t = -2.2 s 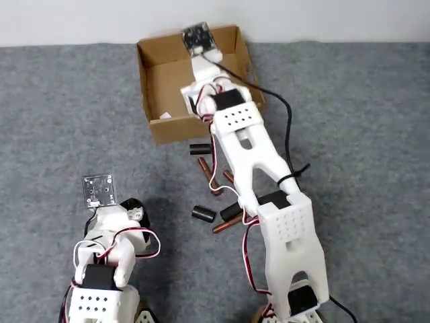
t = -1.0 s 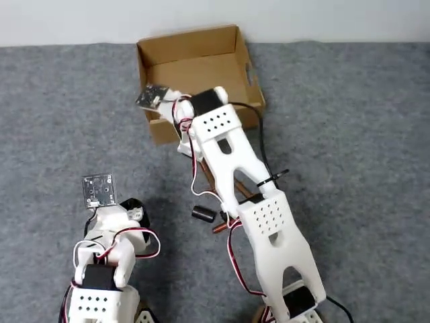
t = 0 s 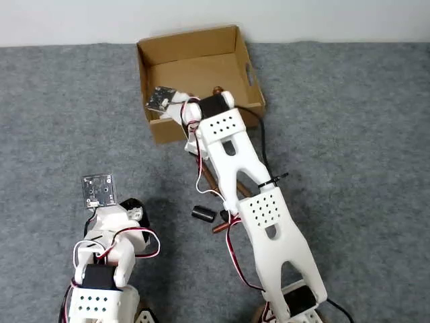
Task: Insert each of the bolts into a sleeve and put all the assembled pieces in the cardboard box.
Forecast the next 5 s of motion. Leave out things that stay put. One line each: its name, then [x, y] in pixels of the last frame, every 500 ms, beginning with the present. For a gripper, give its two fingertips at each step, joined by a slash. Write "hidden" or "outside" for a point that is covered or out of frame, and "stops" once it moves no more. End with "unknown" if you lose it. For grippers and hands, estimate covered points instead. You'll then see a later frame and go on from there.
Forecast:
copper bolt: [236, 220] [236, 220] [236, 220] [236, 220] [236, 220] [236, 220] [238, 220] [241, 219] [244, 217] [247, 214] [251, 211]
left gripper: [131, 201]/[137, 202] [131, 201]/[137, 202] [131, 200]/[137, 202] [132, 198]/[138, 199] [157, 199]/[164, 201] [208, 203]/[219, 211] [220, 206]/[231, 215] [233, 209]/[243, 219] [242, 209]/[252, 219] [247, 205]/[256, 214] [251, 200]/[260, 209]
right gripper: [204, 155]/[210, 143] [216, 121]/[226, 114] [259, 140]/[271, 137] [298, 192]/[312, 195] [310, 218]/[325, 223] [314, 217]/[329, 225] stops

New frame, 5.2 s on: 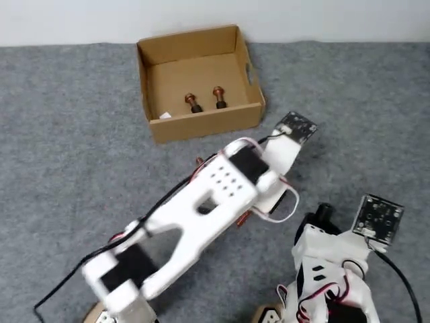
copper bolt: [252, 210] [233, 196] [202, 188] [185, 191] [176, 189] [177, 193] [185, 200] [196, 204] [213, 201] [229, 186] [241, 119]
black sleeve: [324, 213] [298, 211] [261, 210] [223, 212] [209, 217] [204, 219] [206, 219] [211, 217] [220, 211] [229, 193] [241, 124]
left gripper: [253, 199]/[261, 207] [232, 187]/[241, 193] [194, 182]/[207, 186] [173, 184]/[189, 187] [165, 182]/[181, 183] [167, 187]/[183, 187] [177, 196]/[193, 197] [175, 198]/[189, 198] [155, 187]/[165, 188] [139, 179]/[144, 180] [133, 181]/[138, 183]
right gripper: [314, 216]/[331, 223] [290, 216]/[306, 218] [255, 217]/[270, 215] [219, 221]/[232, 213] [206, 226]/[218, 215] [200, 228]/[213, 214] [201, 229]/[213, 212] [205, 226]/[217, 208] [214, 218]/[228, 202] [224, 198]/[238, 185] [234, 131]/[249, 126]

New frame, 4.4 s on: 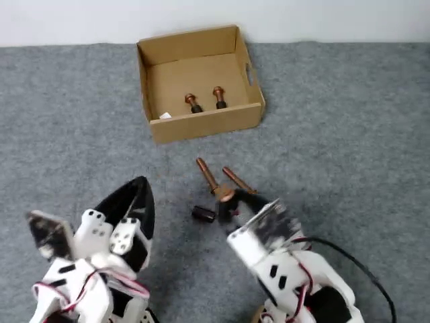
copper bolt: [227, 199] [239, 132] [243, 80] [234, 72] hidden [236, 99] hidden [236, 99] [236, 99] hidden hidden
black sleeve: [227, 207] [238, 138] [242, 84] [234, 75] hidden [237, 103] hidden hidden [237, 103] hidden hidden
left gripper: [140, 178]/[146, 180] [134, 181]/[139, 182] [130, 186]/[136, 187] [130, 192]/[136, 193] [130, 192]/[136, 193] [121, 190]/[127, 191] [115, 188]/[121, 190] [115, 188]/[121, 190] [116, 188]/[122, 190] [119, 188]/[125, 189] [122, 188]/[128, 189]
right gripper: [222, 212]/[236, 196] [232, 145]/[247, 138] [235, 91]/[250, 90] [228, 81]/[242, 79] [230, 96]/[245, 93] [237, 98]/[253, 95] [230, 119]/[246, 116] [215, 181]/[233, 178] [215, 205]/[234, 203] [216, 196]/[233, 194] [218, 187]/[232, 184]

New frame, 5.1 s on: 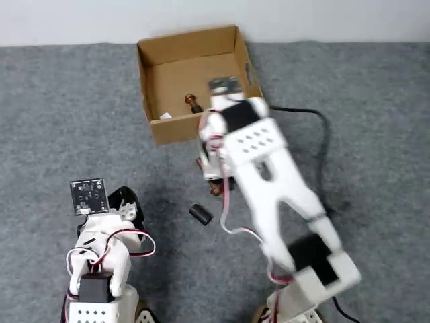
copper bolt: hidden [241, 184] [241, 184] [241, 184] [241, 184] [241, 184] [241, 184] [242, 184] hidden hidden [220, 184]
black sleeve: hidden hidden [299, 207] [310, 216] [317, 217] [319, 217] [319, 217] [319, 217] [319, 217] [319, 217] [316, 213]
left gripper: [123, 188]/[129, 189] [124, 190]/[130, 191] [128, 189]/[134, 190] [145, 180]/[153, 181] [173, 160]/[183, 163] [199, 152]/[204, 161] [234, 170]/[228, 184] [252, 186]/[244, 195] [257, 172]/[251, 181] [263, 158]/[259, 167] [234, 166]/[241, 174]
right gripper: [218, 186]/[232, 182] [269, 194]/[283, 194] [290, 207]/[306, 210] [301, 215]/[317, 221] [307, 216]/[323, 223] [310, 216]/[326, 223] [310, 216]/[326, 223] [310, 216]/[326, 223] [310, 216]/[326, 223] [310, 216]/[326, 223] [306, 212]/[323, 218]

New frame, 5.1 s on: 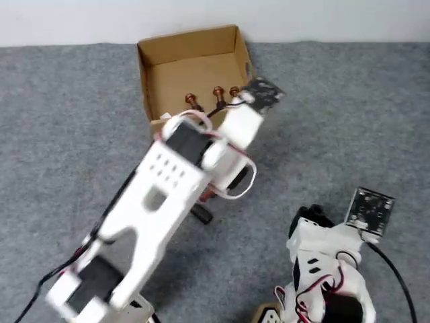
copper bolt: [220, 184] [208, 186] [196, 185] [189, 192] [187, 203] [193, 213] [186, 213] [196, 225] [201, 238] [216, 218] [240, 169]
black sleeve: [315, 213] [284, 213] [244, 219] [220, 228] [204, 237] [205, 238] [204, 238] [206, 240] [204, 240] [218, 222] [240, 172]
left gripper: [228, 168]/[237, 176] [205, 175]/[218, 180] [188, 173]/[202, 176] [177, 181]/[193, 183] [175, 192]/[191, 194] [181, 201]/[198, 204] [174, 201]/[190, 204] [185, 216]/[200, 222] [190, 229]/[208, 242] [166, 208]/[189, 222] [125, 201]/[131, 202]
right gripper: [306, 211]/[322, 217] [275, 213]/[292, 215] [235, 222]/[252, 216] [211, 232]/[228, 221] [195, 243]/[212, 229] [195, 244]/[212, 229] [194, 244]/[212, 229] [198, 247]/[212, 229] [198, 248]/[212, 229] [210, 229]/[225, 213] [230, 175]/[249, 171]

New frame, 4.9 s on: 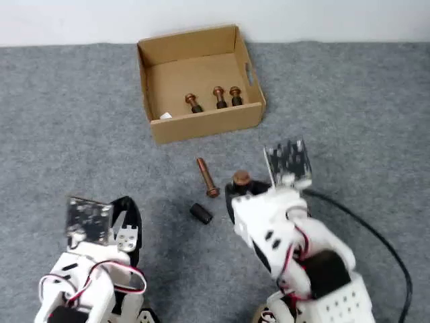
copper bolt with black sleeve: [195, 106] [195, 106] [195, 107] [195, 108] [195, 108] hidden hidden [185, 114] stops
copper bolt: [242, 184] [233, 110] hidden hidden hidden hidden [215, 96] stops
black sleeve: [242, 187] [233, 114] hidden hidden hidden hidden [209, 96] [209, 96] [209, 96] hidden hidden
left gripper: [126, 199]/[132, 200] [123, 209]/[129, 211] [123, 209]/[129, 211] [123, 209]/[129, 211] [121, 209]/[127, 210] [113, 209]/[119, 210] [104, 208]/[111, 209] stops
right gripper: [231, 189]/[251, 186] [223, 118]/[242, 114] [219, 115]/[236, 109] [215, 112]/[230, 104] [210, 116]/[224, 106] [201, 144]/[216, 135] [191, 173]/[209, 165] [190, 212]/[208, 202] [194, 218]/[208, 209] [204, 195]/[216, 187] [228, 177]/[240, 171]

